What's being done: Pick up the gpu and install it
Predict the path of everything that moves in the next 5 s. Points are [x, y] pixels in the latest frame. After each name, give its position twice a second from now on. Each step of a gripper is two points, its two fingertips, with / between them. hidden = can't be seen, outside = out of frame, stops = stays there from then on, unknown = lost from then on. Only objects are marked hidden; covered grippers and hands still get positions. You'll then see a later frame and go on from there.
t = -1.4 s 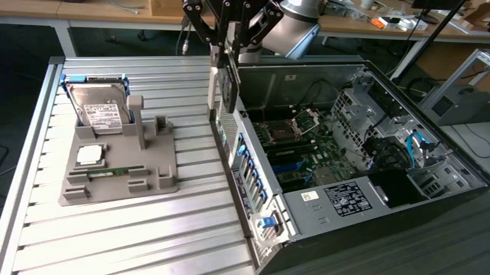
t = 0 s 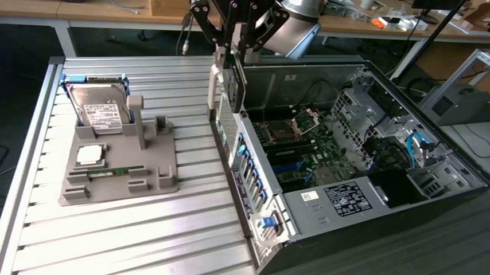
graphics card: [234, 80] [236, 81] [238, 81] [240, 81] [242, 82] [244, 82] [246, 82] [248, 82] [250, 82] [252, 83] [254, 83]
gripper: [237, 65]/[226, 64] [238, 65]/[228, 65] [241, 65]/[230, 65] [242, 65]/[232, 65] [245, 66]/[234, 66] [247, 66]/[237, 66] [249, 67]/[239, 67] [252, 67]/[241, 67] [253, 67]/[243, 67] stops

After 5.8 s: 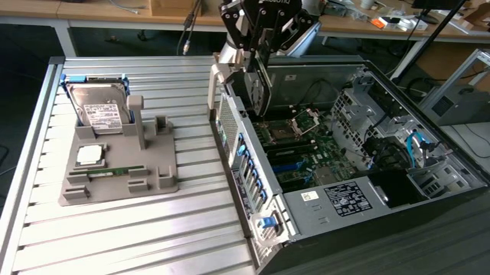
graphics card: [256, 83] [258, 84] [260, 84] [261, 84] [263, 85] [264, 85] [267, 85] [270, 86] [273, 87] stops
gripper: [260, 68]/[250, 68] [261, 69]/[251, 68] [262, 69]/[252, 69] [264, 69]/[254, 69] [266, 70]/[256, 69] [267, 70]/[257, 70] [270, 71]/[260, 70] [273, 72]/[264, 72] [275, 72]/[266, 72] stops

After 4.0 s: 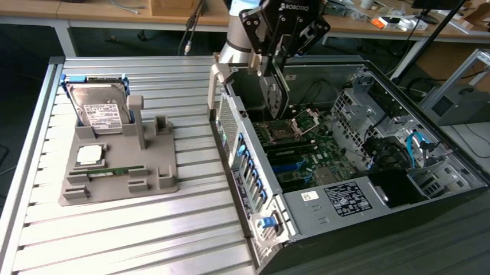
graphics card: [273, 87] [274, 87] [275, 88] [276, 88] [278, 89] [280, 90] [283, 90] [284, 91] [286, 91] stops
gripper: [275, 72]/[266, 72] [276, 73]/[266, 73] [277, 73]/[267, 73] [279, 74]/[269, 74] [280, 75]/[271, 75] [283, 75]/[273, 75] [285, 76]/[275, 76] [287, 76]/[277, 76] [288, 77]/[279, 77] stops

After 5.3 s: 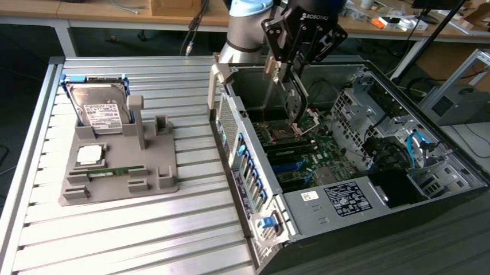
graphics card: [289, 92] [291, 93] [293, 94] [294, 95] [296, 95] [297, 96] [297, 96] stops
gripper: [292, 78]/[283, 78] [294, 79]/[285, 79] [296, 79]/[287, 79] [298, 80]/[289, 80] [299, 81]/[290, 81] [300, 82]/[291, 82] [301, 82]/[292, 82] stops

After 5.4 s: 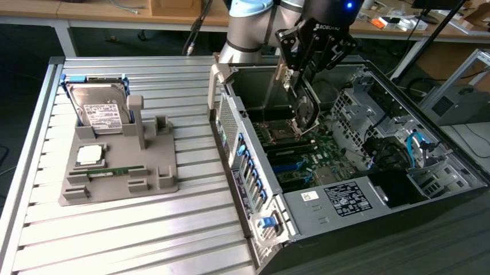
gripper: [304, 85]/[295, 85] [304, 86]/[295, 86] [305, 87]/[296, 87] [306, 88]/[297, 88] [306, 88]/[298, 88] [307, 89]/[299, 89] [308, 90]/[299, 90] stops

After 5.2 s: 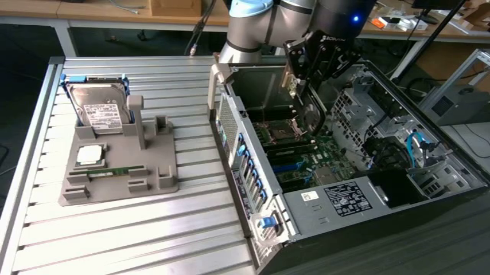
graphics card: [308, 106] [308, 107] [309, 107] [309, 108] [310, 108] [310, 109] [311, 109] [312, 110] [313, 110] stops
gripper: [310, 93]/[301, 93] [310, 94]/[302, 94] [311, 95]/[303, 95] [311, 95]/[303, 95] [312, 96]/[304, 96] [312, 97]/[304, 97] [313, 97]/[304, 98] [314, 98]/[306, 98] [316, 99]/[308, 99] [318, 99]/[310, 100] [320, 100]/[312, 100]

